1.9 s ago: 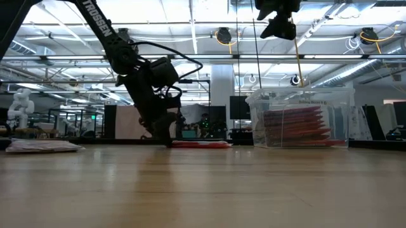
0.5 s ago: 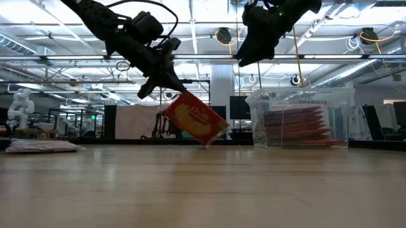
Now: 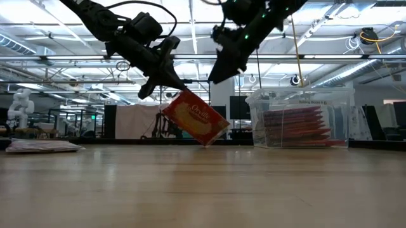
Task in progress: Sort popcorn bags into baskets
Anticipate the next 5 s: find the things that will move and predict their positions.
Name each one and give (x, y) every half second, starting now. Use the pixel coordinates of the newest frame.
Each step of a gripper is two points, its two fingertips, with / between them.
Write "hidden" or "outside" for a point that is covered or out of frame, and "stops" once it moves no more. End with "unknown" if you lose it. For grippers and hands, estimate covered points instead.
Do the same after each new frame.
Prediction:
red popcorn bag: (196, 118) (195, 115) (194, 112) (199, 100) (214, 73) (229, 46) (231, 42) (226, 27) (219, 10) (214, 1) (215, 1)
robot's left gripper: (185, 88)/(185, 88) (187, 84)/(187, 84) (190, 79)/(190, 79) (192, 62)/(194, 55) (182, 46)/(187, 27) (197, 39)/(199, 17) (210, 41)/(210, 34) (207, 25)/(207, 24) (196, 2)/(196, 1) outside outside
robot's right gripper: (212, 77)/(217, 80) (205, 104)/(206, 105) (195, 101)/(197, 101) (202, 92)/(202, 93) (225, 55)/(225, 56) (232, 34)/(232, 36) (230, 33)/(230, 34) (241, 17)/(242, 27) (243, 2)/(244, 17) outside/(241, 5) outside/(238, 8)

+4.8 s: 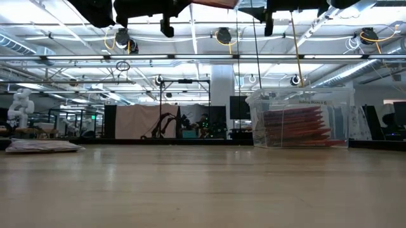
red popcorn bag: (214, 1) (215, 1) (216, 1) (234, 10) (261, 39) (271, 51) (270, 48) (274, 56) (287, 83) (289, 97) (292, 108)
robot's left gripper: outside outside outside (193, 17)/(197, 1) (188, 43)/(194, 31) (187, 46)/(193, 35) (188, 46)/(193, 35) (188, 46)/(192, 35) (191, 42)/(195, 30) (191, 42)/(195, 30) (189, 48)/(193, 36)
robot's right gripper: outside/(239, 9) outside/(234, 3) outside (244, 5)/(244, 6) (268, 30)/(268, 31) (286, 56)/(287, 57) (276, 39)/(277, 40) (278, 52)/(278, 52) (284, 73)/(285, 73) (284, 82)/(289, 85) (276, 63)/(284, 69)

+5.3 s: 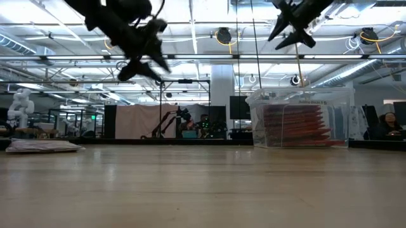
red and white popcorn bag: (44, 146) (44, 146) (44, 146) (44, 146) (44, 146) (79, 146) (80, 146) (80, 146) (88, 145) (108, 146) (112, 146)
robot's left gripper: (166, 79)/(173, 70) (75, 108)/(86, 106) (69, 106)/(78, 104) (37, 118)/(50, 119) (34, 142)/(47, 142) (104, 141)/(113, 134) (136, 102)/(142, 92) (46, 120)/(50, 120) (46, 149)/(51, 150) (90, 133)/(96, 128) (82, 122)/(91, 118)
robot's right gripper: (269, 43)/(276, 50) (264, 32)/(268, 41) (275, 29)/(278, 40) (273, 14)/(273, 27) (266, 13)/(267, 26) (257, 9)/(261, 22) outside/(248, 10) outside/(244, 6) outside/(241, 8) outside/(236, 5) outside/(240, 7)

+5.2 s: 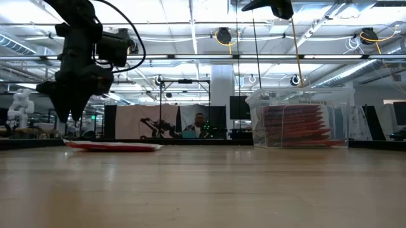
red and white popcorn bag: (112, 146) (112, 146) (121, 145) (146, 128) (160, 98) (163, 70) (162, 48) (167, 38) (183, 35) (192, 30) hidden
robot's left gripper: (64, 122)/(75, 119) (54, 133)/(71, 128) (63, 156)/(71, 152) (117, 117)/(117, 117) (152, 65)/(152, 65) (154, 40)/(154, 40) outside outside (146, 12)/(146, 12) (151, 22)/(150, 19) (157, 3)/outside
robot's right gripper: outside/(244, 11) outside/(243, 11) outside/(243, 11) outside outside outside/(193, 14) outside/(161, 16) outside/(149, 9) (163, 3)/(159, 15) (177, 18)/(177, 20) outside

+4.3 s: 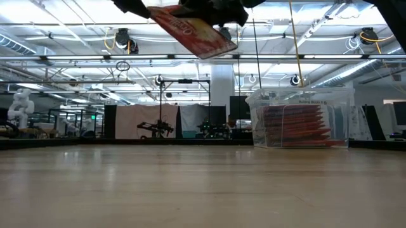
red and white popcorn bag: (192, 30) hidden hidden hidden hidden hidden hidden (185, 0) hidden hidden hidden
robot's left gripper: (149, 17)/(149, 16) (146, 17)/(153, 4) outside outside outside outside outside outside (168, 6)/(168, 4) outside outside
robot's right gripper: (173, 15)/(172, 17) (193, 15)/(193, 16) outside outside outside outside outside outside outside/(230, 3) outside/(232, 3) outside

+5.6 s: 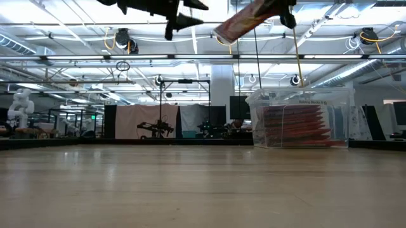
red and white popcorn bag: (247, 20) (269, 35) (284, 44) (279, 70) (281, 86) (288, 94) (292, 99) stops
robot's left gripper: (205, 21)/(209, 8) (184, 33)/(190, 16) (165, 13)/(167, 2) (158, 10)/(160, 1) (158, 14)/(160, 6) (158, 16)/(160, 9) (158, 17)/(160, 9) (158, 15)/(160, 8) (159, 11)/(161, 4) stops
robot's right gripper: (255, 15)/(256, 16) (278, 29)/(278, 30) (291, 38)/(292, 39) (281, 66)/(282, 67) (288, 82)/(289, 83) (292, 85)/(302, 90) (282, 73)/(292, 80) (296, 97)/(302, 99) (280, 66)/(284, 70) (287, 11)/(287, 14) outside

